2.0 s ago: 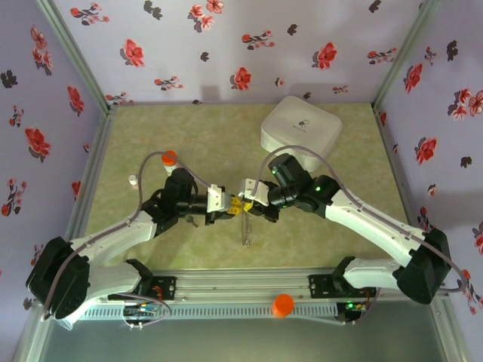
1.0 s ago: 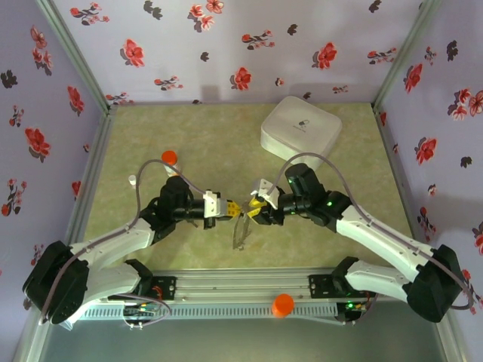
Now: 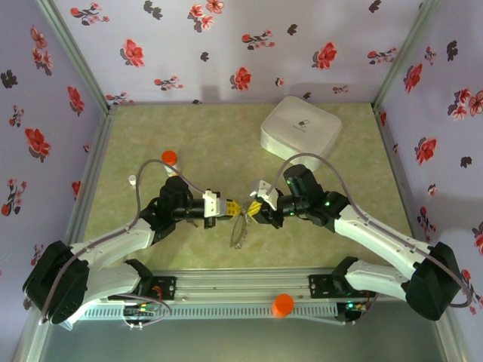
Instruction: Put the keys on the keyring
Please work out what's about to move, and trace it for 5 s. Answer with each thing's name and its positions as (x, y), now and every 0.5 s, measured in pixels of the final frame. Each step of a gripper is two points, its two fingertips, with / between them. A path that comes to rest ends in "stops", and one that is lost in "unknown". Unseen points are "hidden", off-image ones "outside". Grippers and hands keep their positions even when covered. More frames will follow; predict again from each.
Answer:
robot's left gripper: (241, 210)/(241, 210) (242, 208)/(242, 208) (244, 207)/(244, 207) (242, 204)/(243, 214) (244, 215)/(244, 215) (244, 210)/(243, 223) (245, 208)/(245, 213) (244, 212)/(244, 212) (245, 210)/(245, 210) (245, 209)/(245, 209) (244, 210)/(244, 213)

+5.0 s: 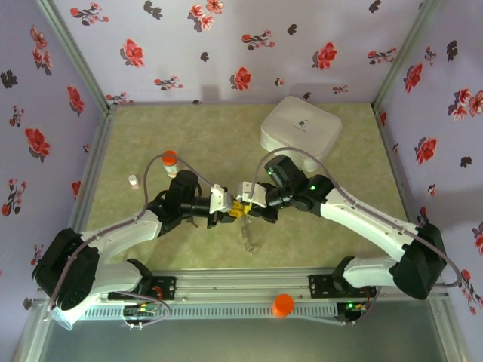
metal keyring plate with small rings: (246, 229) (245, 225) (244, 219) (241, 218) (246, 219) (245, 221) (245, 224) (245, 227) (245, 228) (245, 221) (246, 220)
robot's right gripper: (245, 210)/(245, 210) (252, 209)/(253, 198) (251, 209)/(252, 203) (249, 209)/(249, 209) (251, 210)/(252, 204) (246, 209)/(248, 202) (246, 206)/(246, 206) (246, 209)/(246, 209) (246, 212)/(247, 203) stops

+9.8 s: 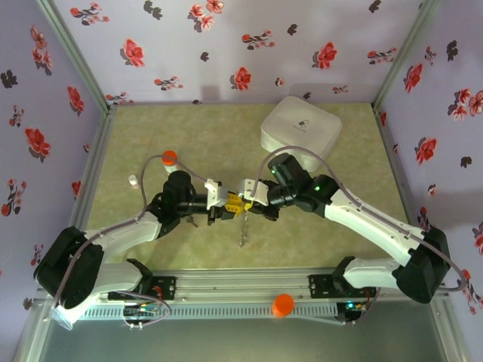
robot's right gripper: (246, 207)/(246, 207) (249, 210)/(249, 204) (248, 209)/(248, 204) (246, 206)/(246, 206) (248, 208)/(248, 208) (249, 212)/(249, 206) (253, 211)/(254, 205) (255, 220)/(258, 210) (246, 213)/(250, 203) (250, 208)/(251, 206) (251, 206)/(251, 206)

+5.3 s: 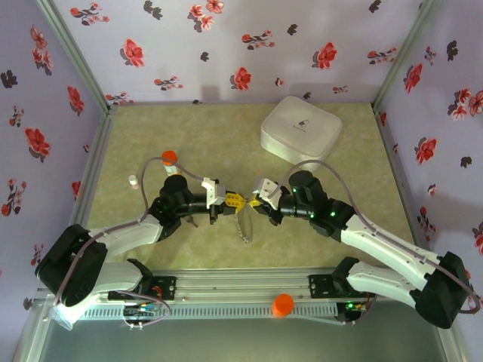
metal keyring plate with small rings: (244, 222) (247, 221) (246, 214) (238, 206) (228, 206) (246, 212) (268, 219) stops
key with pale blue tag: (254, 204) (255, 203) (252, 198) (241, 193) hidden hidden hidden hidden (307, 226) stops
robot's left gripper: (246, 203)/(246, 203) (245, 204)/(245, 204) (242, 194)/(244, 206) (199, 153)/(212, 165) (178, 147)/(194, 152) (175, 148)/(191, 151) (165, 150)/(182, 151) (164, 149)/(180, 150) (174, 149)/(190, 153) (202, 158)/(213, 160) (246, 193)/(256, 197)
robot's right gripper: (251, 202)/(251, 202) (253, 200)/(253, 200) (254, 194)/(254, 194) (235, 191)/(235, 191) (249, 183)/(249, 183) (288, 206)/(288, 206) (306, 222)/(306, 220) (308, 232)/(309, 225) (295, 192)/(306, 189) (304, 209)/(318, 213) (301, 211)/(312, 215)

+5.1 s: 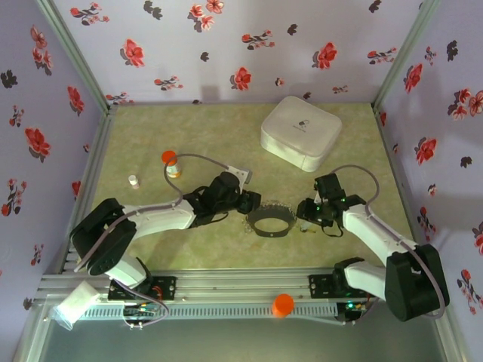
metal keyring plate with small rings: (271, 219) (271, 219) (271, 219) (271, 219) (271, 219) (264, 213) (250, 205) (237, 203) (251, 208) (246, 211) (240, 212)
key with pale blue tag: (307, 226) (307, 226) (307, 226) (307, 226) (307, 226) (286, 218) (260, 207) (243, 206) (253, 210) (253, 214) (246, 218)
robot's left gripper: (249, 193)/(259, 197) (252, 190)/(262, 193) (251, 189)/(262, 192) (251, 189)/(262, 192) (251, 189)/(262, 192) (247, 184)/(257, 189) (232, 171)/(237, 177) (241, 191)/(242, 196) (243, 196)/(243, 198) (242, 196)/(242, 202) (242, 198)/(242, 203)
robot's right gripper: (301, 213)/(311, 216) (295, 217)/(303, 220) (295, 219)/(299, 220) (295, 218)/(298, 219) (297, 220)/(297, 220) (287, 206)/(287, 206) (263, 186)/(263, 186) (246, 185)/(246, 185) (245, 195)/(245, 195) (245, 194)/(245, 193) (241, 197)/(241, 197)

